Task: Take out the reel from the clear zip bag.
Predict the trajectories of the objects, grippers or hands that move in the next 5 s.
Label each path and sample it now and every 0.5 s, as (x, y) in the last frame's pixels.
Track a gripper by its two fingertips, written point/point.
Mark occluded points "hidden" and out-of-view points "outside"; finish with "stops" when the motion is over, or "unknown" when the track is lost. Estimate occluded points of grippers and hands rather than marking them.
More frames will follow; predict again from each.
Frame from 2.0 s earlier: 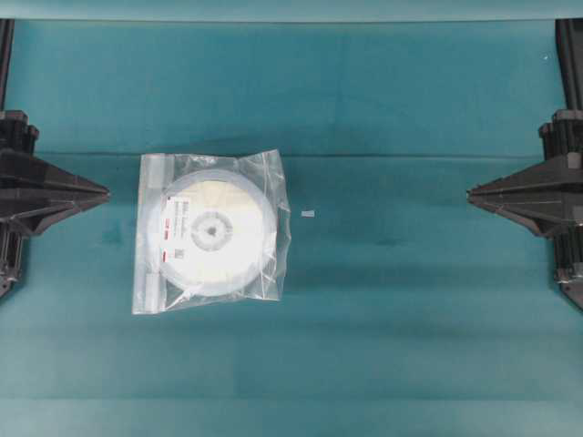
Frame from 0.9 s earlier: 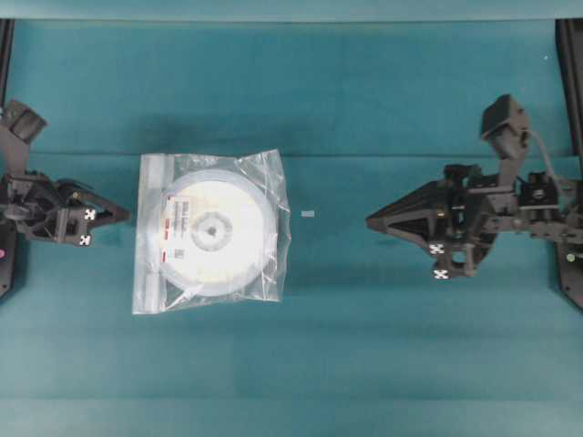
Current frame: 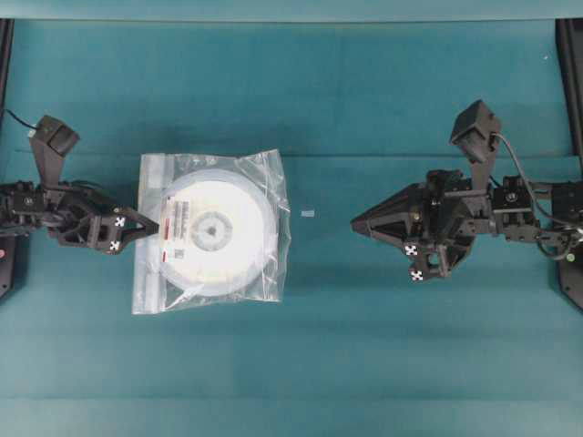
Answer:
white component reel: (212, 232) (212, 232) (214, 233) (215, 233) (215, 233) (215, 233) (213, 232) (211, 232) (210, 233) (227, 234) (261, 235)
robot's left gripper: (137, 211)/(162, 227) (146, 215)/(157, 221) (151, 218)/(152, 218) stops
robot's right gripper: (355, 229)/(360, 217) (355, 229)/(360, 217) (350, 231)/(360, 216) (306, 230)/(331, 209) (276, 227)/(304, 210) (259, 226)/(289, 212) (250, 228)/(281, 214) (246, 227)/(276, 215) (264, 221)/(270, 220) (274, 225)/(280, 224) (321, 226)/(325, 225)

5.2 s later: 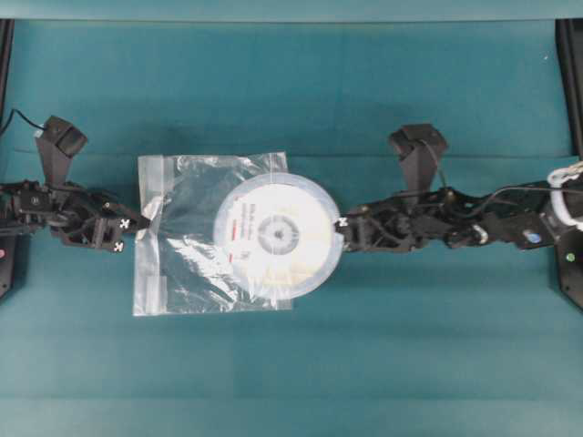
white component reel: (279, 236) (316, 235) (345, 235) (362, 237) stops
robot's left gripper: (150, 220)/(150, 220) (150, 220)/(151, 220) (150, 219)/(151, 220) (150, 220)/(150, 220) (148, 221)/(149, 221) (149, 221)/(149, 221) (156, 219)/(156, 219) (143, 210)/(163, 227) (136, 209)/(162, 235) (121, 191)/(130, 230) (109, 184)/(105, 241)
robot's right gripper: (339, 225)/(343, 224) (375, 225)/(379, 224) (406, 224)/(409, 224) (424, 228)/(426, 228) (424, 229)/(427, 229) (419, 228)/(428, 227) (405, 230)/(437, 225) (405, 228)/(436, 222) (398, 230)/(425, 219) (410, 221)/(423, 189) (440, 222)/(442, 175)

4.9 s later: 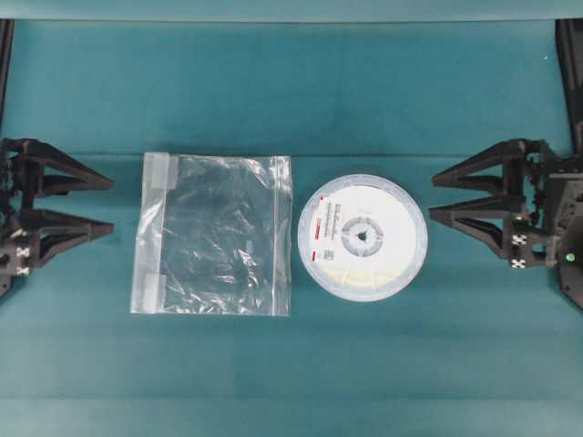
robot's left gripper: (109, 181)/(106, 235) (104, 171)/(96, 240) (95, 163)/(87, 236) (95, 163)/(86, 236) (95, 164)/(87, 236) (95, 164)/(86, 236) (95, 164)/(87, 236) (95, 164)/(87, 236) (95, 164)/(86, 236) (95, 164)/(86, 236) (90, 157)/(81, 232)
robot's right gripper: (436, 220)/(440, 176) (460, 220)/(458, 163) (470, 221)/(466, 162) (470, 221)/(466, 162) (471, 221)/(467, 162) (473, 220)/(468, 161) (473, 221)/(468, 162) (473, 221)/(468, 162) (473, 221)/(468, 162) (478, 219)/(473, 160) (478, 219)/(473, 159)

